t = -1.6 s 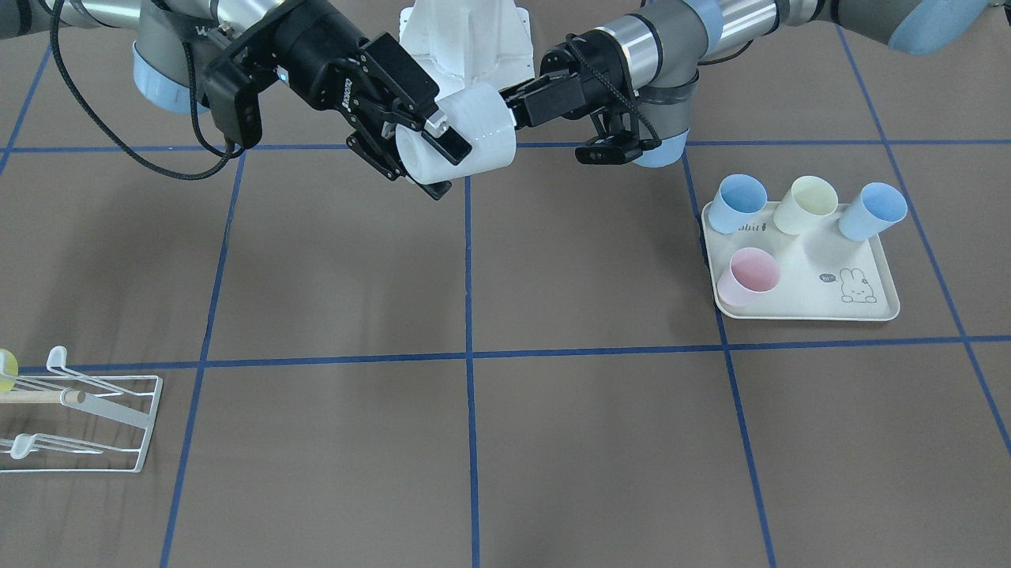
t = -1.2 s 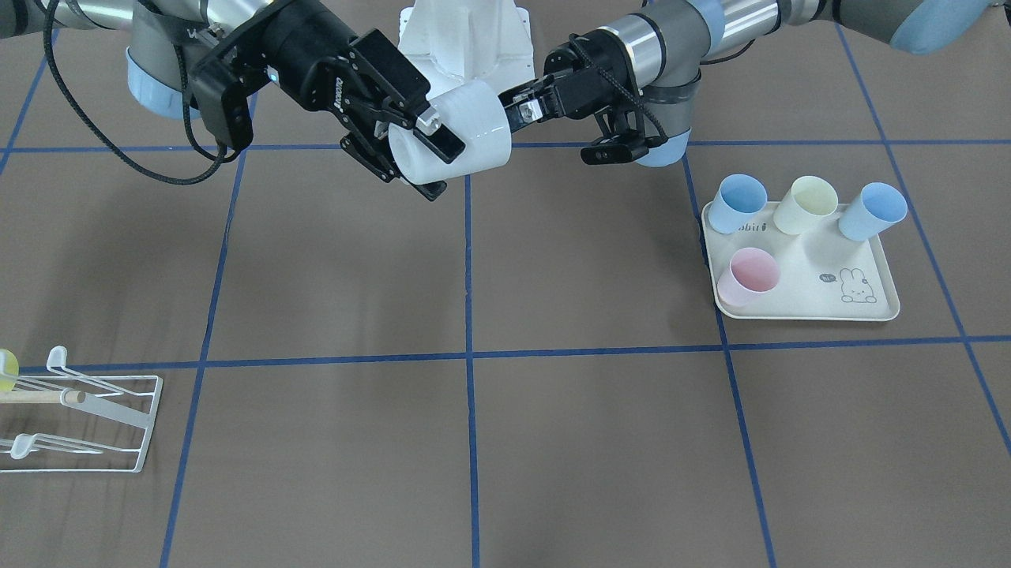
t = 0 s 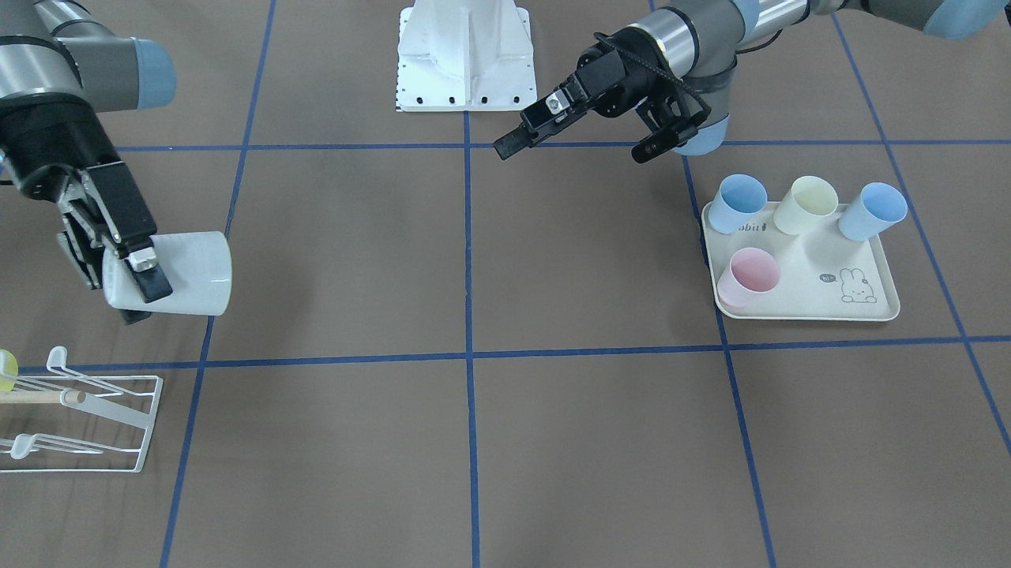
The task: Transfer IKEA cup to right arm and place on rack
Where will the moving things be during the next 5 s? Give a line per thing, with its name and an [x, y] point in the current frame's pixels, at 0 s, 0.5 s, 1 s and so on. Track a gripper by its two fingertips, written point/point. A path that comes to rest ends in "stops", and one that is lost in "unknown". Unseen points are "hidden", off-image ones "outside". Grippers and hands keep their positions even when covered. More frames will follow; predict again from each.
pale grey cup: [169, 273] hidden hidden [0, 328] [1, 332] [2, 341] [3, 349] [6, 358] stops
robot's left gripper: [497, 152]/[523, 125] [505, 147]/[504, 106] [550, 163]/[528, 122] [590, 177]/[558, 140] [594, 177]/[561, 140] [597, 179]/[564, 142] [598, 181]/[566, 145] stops
robot's right gripper: [171, 296]/[153, 317] [12, 320]/outside outside outside outside outside outside outside outside stops

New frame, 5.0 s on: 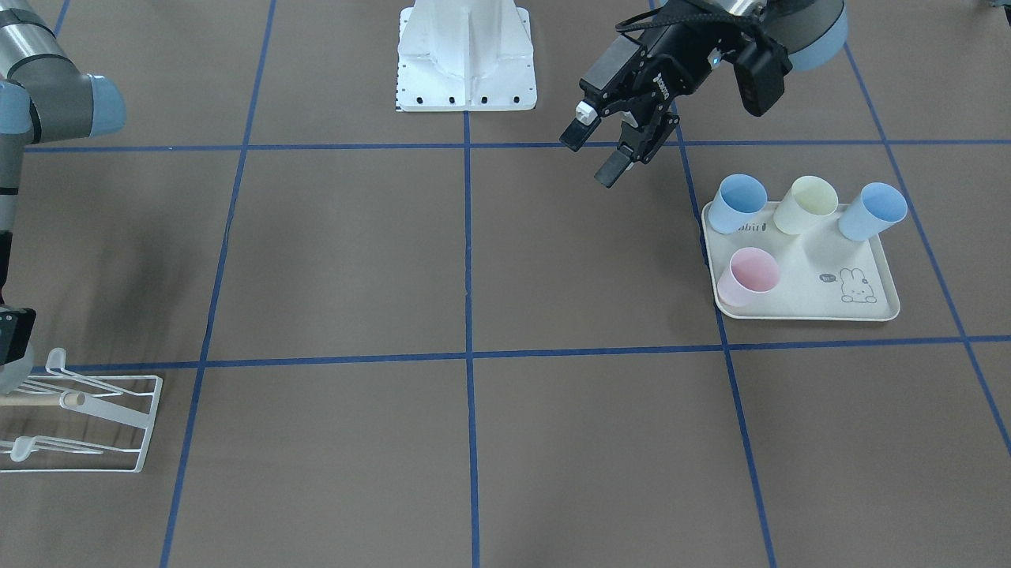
pale grey cup: [8, 366] [17, 366] [25, 366] stops
pink cup: [749, 278] [749, 278] [749, 278] [749, 278] [749, 278] [749, 278] [749, 278] [749, 278] [749, 278] [749, 278] [776, 279]
robot's left gripper: [599, 184]/[567, 150] [599, 184]/[567, 150] [600, 183]/[568, 149] [647, 198]/[604, 168] [728, 206]/[675, 188] [791, 218]/[729, 203] [813, 246]/[751, 232] [813, 278]/[756, 266] [804, 283]/[756, 272] [787, 284]/[745, 273] [772, 279]/[767, 278]
robot's right gripper: outside outside outside [21, 353]/outside [66, 286]/outside [150, 242]/[82, 259] [219, 214]/[165, 236] [234, 229]/[189, 253] [238, 230]/[194, 254] stops

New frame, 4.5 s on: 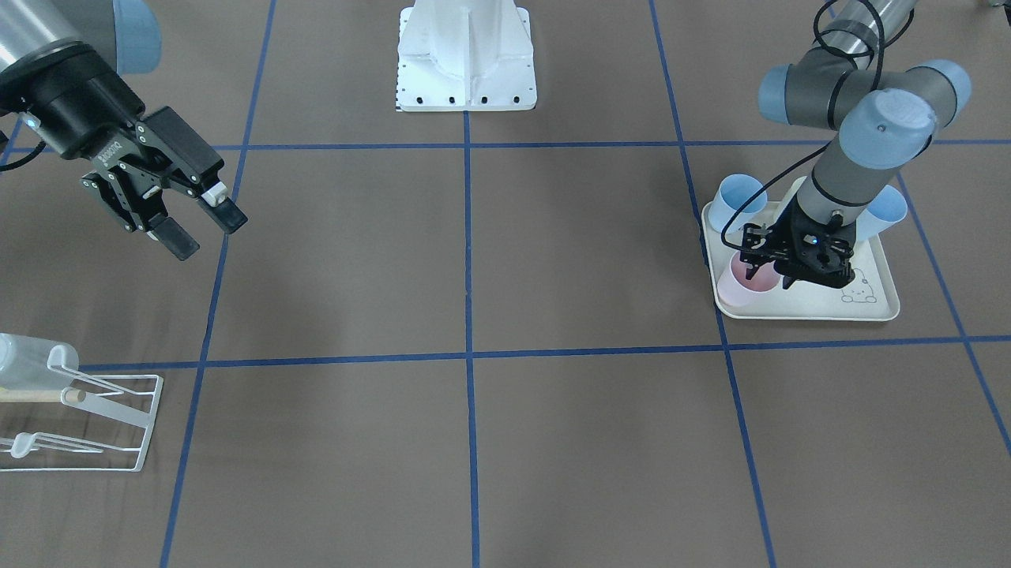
pink cup: [749, 278] [777, 279] [790, 281] [759, 287] [723, 290] [669, 280] [624, 237] [578, 193] [522, 178] [471, 173] [448, 164]
robot's left gripper: [786, 284]/[746, 273] [772, 279]/[768, 278] [844, 285]/[842, 285] [841, 289]/[839, 289] [736, 282]/[735, 283] [678, 276]/[678, 276] [621, 239]/[622, 238] [563, 195]/[564, 195] [499, 179]/[500, 179] [461, 173]/[462, 173] [444, 166]/[445, 166]
robot's right gripper: [241, 228]/[196, 253] [243, 226]/[198, 252] [250, 215]/[207, 244] [255, 209]/[220, 237] [272, 199]/[244, 233] [321, 174]/[304, 217] [372, 151]/[359, 200] [394, 154]/[388, 203] [400, 153]/[394, 203] stops

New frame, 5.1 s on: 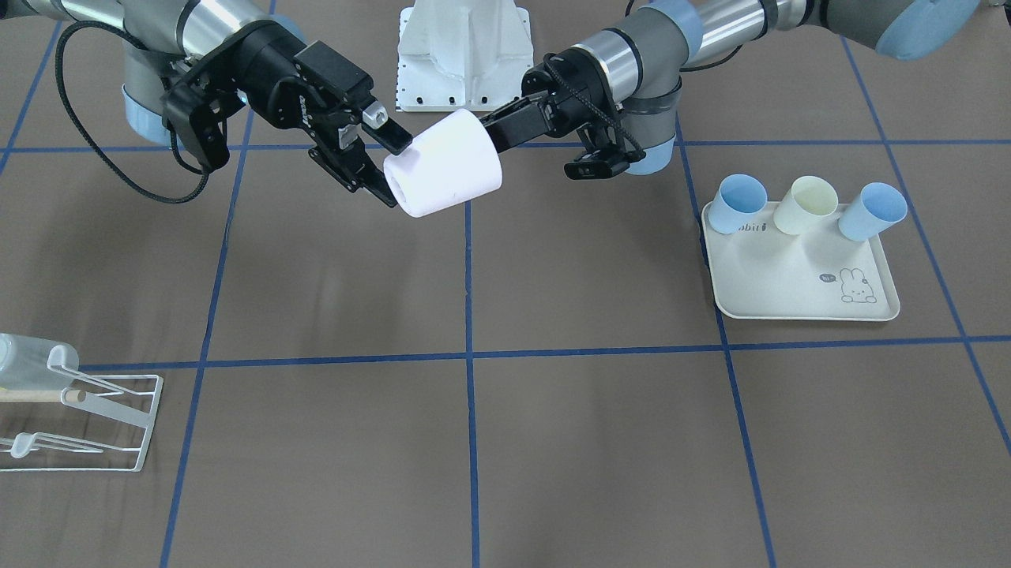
pink cup: [444, 163] [418, 164] [413, 164] [411, 163] [409, 163] [393, 171] [375, 180] [355, 190] [222, 259] [88, 327] [27, 352]
robot's left gripper: [440, 165]/[441, 165] [418, 166]/[418, 166] [405, 165]/[405, 165] [405, 163]/[406, 162] [407, 164]/[408, 163] [407, 163]/[407, 163] [403, 163]/[417, 157] [413, 164]/[439, 151] [435, 173]/[454, 149] [451, 181]/[446, 144] [522, 165]/[500, 120]
robot's right gripper: [406, 149]/[400, 198] [407, 148]/[401, 198] [408, 150]/[401, 198] [407, 154]/[401, 201] [405, 160]/[399, 204] [409, 170]/[404, 205] [409, 171]/[404, 207] [356, 196]/[354, 233] [231, 283]/[216, 310] [86, 352]/[48, 364] outside

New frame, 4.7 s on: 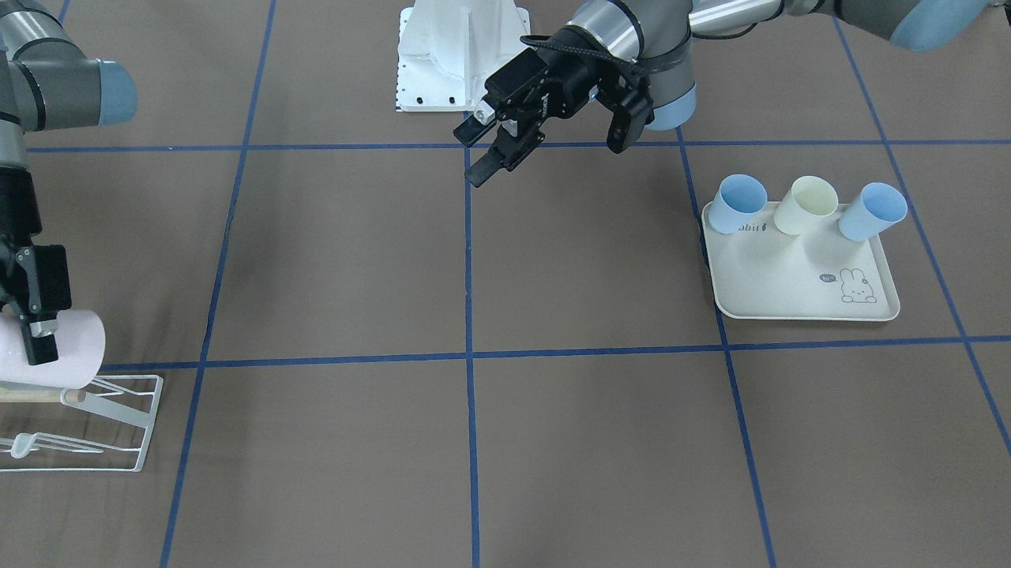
pink cup: [46, 349] [19, 353] [12, 352] [22, 346] [33, 340] [48, 343] [66, 351] [84, 360] stops
robot's left gripper: [470, 181]/[460, 142] [536, 159]/[512, 114] [550, 160]/[525, 118] [559, 160]/[535, 119] [565, 163]/[542, 124] [566, 165]/[543, 126] [567, 166]/[543, 128] [568, 165]/[544, 127] [626, 184]/[594, 149] [775, 211]/[727, 186] [887, 206]/[827, 189]
robot's right gripper: [47, 362]/[1, 369] outside [2, 366]/outside [28, 356]/outside [47, 357]/outside [58, 363]/outside [66, 365]/outside [76, 359]/outside [116, 314]/[31, 320] [174, 274]/[98, 290] [234, 247]/[171, 268]

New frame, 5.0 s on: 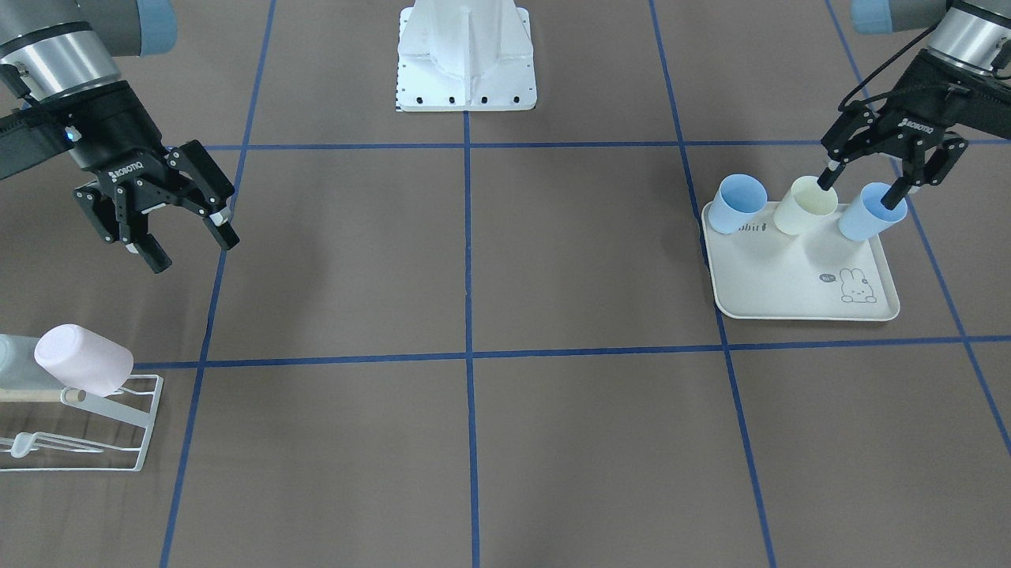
light blue cup: [872, 211] [872, 211] [872, 211] [872, 211] [872, 211] [872, 211] [872, 211] [872, 211] [870, 208] [909, 216] [906, 248]
robot's left gripper: [880, 208]/[820, 190] [951, 210]/[886, 193] [983, 225]/[920, 206] [986, 225]/[924, 207] [974, 225]/[914, 206] [953, 223]/[897, 203] [936, 225]/[883, 203] [921, 224]/[878, 205] [895, 216]/[889, 213] [929, 214]/[927, 213] [1001, 252]/[999, 252]
robot's right gripper: [229, 249]/[166, 270] [266, 236]/[208, 257] [284, 228]/[228, 251] stops

